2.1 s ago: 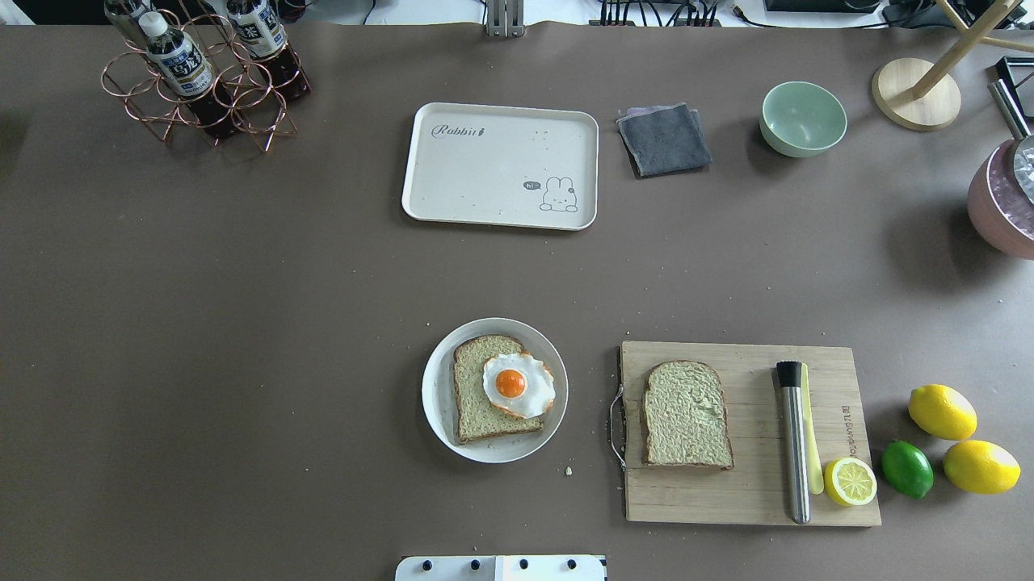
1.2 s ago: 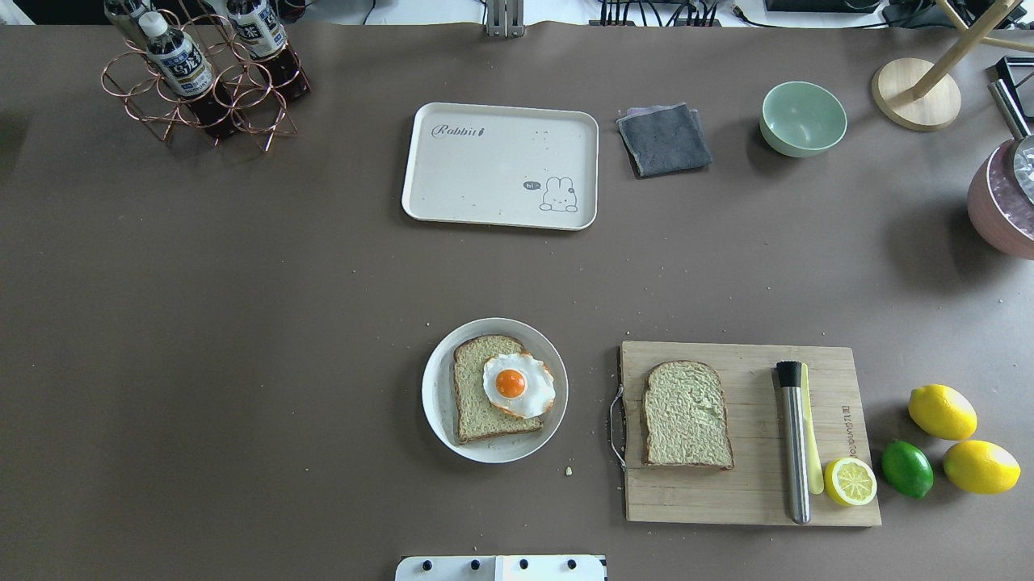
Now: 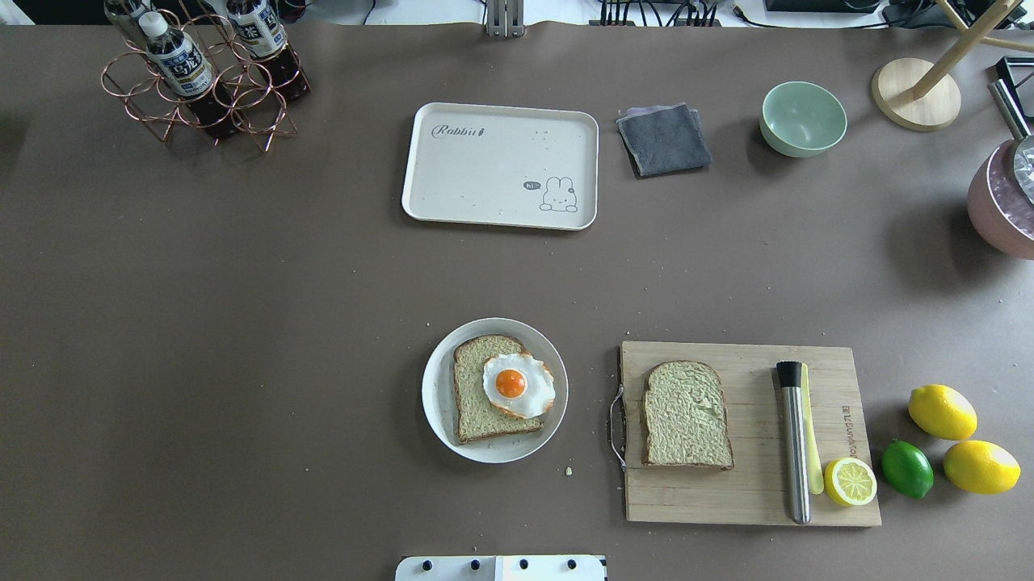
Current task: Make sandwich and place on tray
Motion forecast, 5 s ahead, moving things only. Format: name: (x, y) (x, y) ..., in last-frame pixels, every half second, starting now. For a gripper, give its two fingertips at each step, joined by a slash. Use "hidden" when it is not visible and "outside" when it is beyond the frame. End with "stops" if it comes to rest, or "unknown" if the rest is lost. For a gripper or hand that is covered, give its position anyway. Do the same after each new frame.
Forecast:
robot's right gripper: outside outside outside outside (982, 246)/outside (845, 291)/(905, 296) (751, 351)/(810, 359) (721, 407)/(773, 408) (703, 424)/(751, 426) (698, 428)/(734, 429) (711, 428)/(716, 428)

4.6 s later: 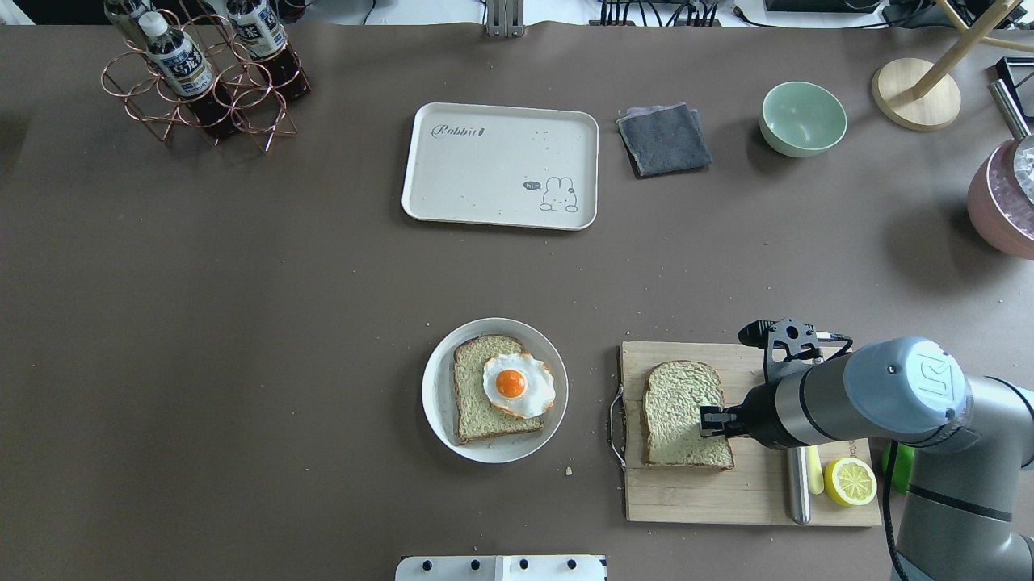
plain bread slice: (687, 415) (683, 409) (663, 375) (574, 386) (512, 394) (499, 390) (492, 392) stops
robot's left gripper: outside outside outside outside outside outside outside outside outside outside/(8, 217) (168, 254)/(224, 244)
robot's right gripper: (703, 429)/(726, 430) (711, 424)/(715, 425) (695, 379)/(699, 379) (595, 379)/(598, 380) (536, 403)/(538, 403) (528, 393)/(531, 393) (522, 399)/(524, 399) (520, 393)/(531, 393) (531, 367)/(545, 368) (589, 277)/(639, 287) (697, 223)/(756, 228)

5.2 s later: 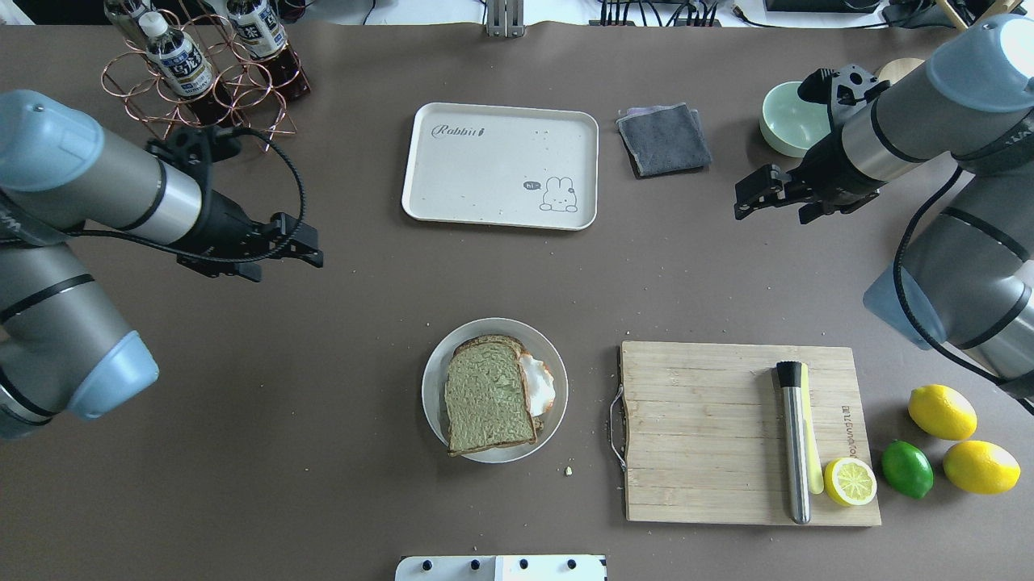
plain bread slice: (488, 397) (488, 397) (488, 397) (488, 397) (488, 397) (491, 396) (495, 383) (493, 307) (491, 214) (498, 144) (495, 142)
plain bread slice: (496, 389) (496, 389) (496, 389) (496, 389) (496, 389) (498, 388) (500, 375) (498, 300) (496, 210) (501, 144) (499, 142)
fried egg: (519, 384) (519, 384) (519, 384) (519, 384) (519, 384) (521, 382) (523, 369) (520, 295) (518, 205) (520, 139) (520, 137)
round white plate: (494, 391) (494, 391) (494, 391) (494, 391) (494, 391) (497, 388) (498, 375) (495, 299) (494, 208) (498, 140) (498, 139)
robot's left gripper: (257, 275)/(315, 262) (366, 341)/(424, 332) (402, 379)/(439, 376) (410, 383)/(434, 381) (415, 385)/(438, 383) (423, 390)/(439, 389) (431, 383)/(433, 383) (426, 313)/(428, 313) (430, 201)/(431, 201) (437, 147)/(439, 147) (436, 139)/(448, 137)
robot's right gripper: (738, 215)/(798, 218) (792, 212)/(853, 212) (799, 211)/(859, 212) (801, 214)/(862, 214) stops

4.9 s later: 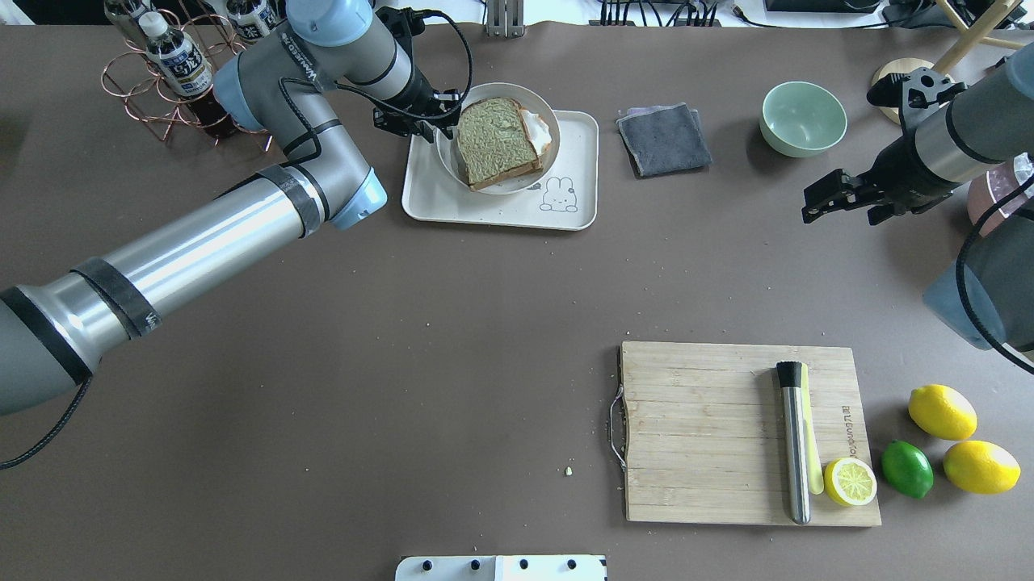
robot's left gripper: (438, 140)/(445, 138) (393, 128)/(443, 117) (260, 132)/(318, 131) (65, 131)/(127, 147) outside outside outside stops
robot's right gripper: (807, 217)/(868, 218) (809, 217)/(870, 218) (833, 209)/(894, 209) (908, 195)/(969, 187) (1017, 209)/outside outside outside stops

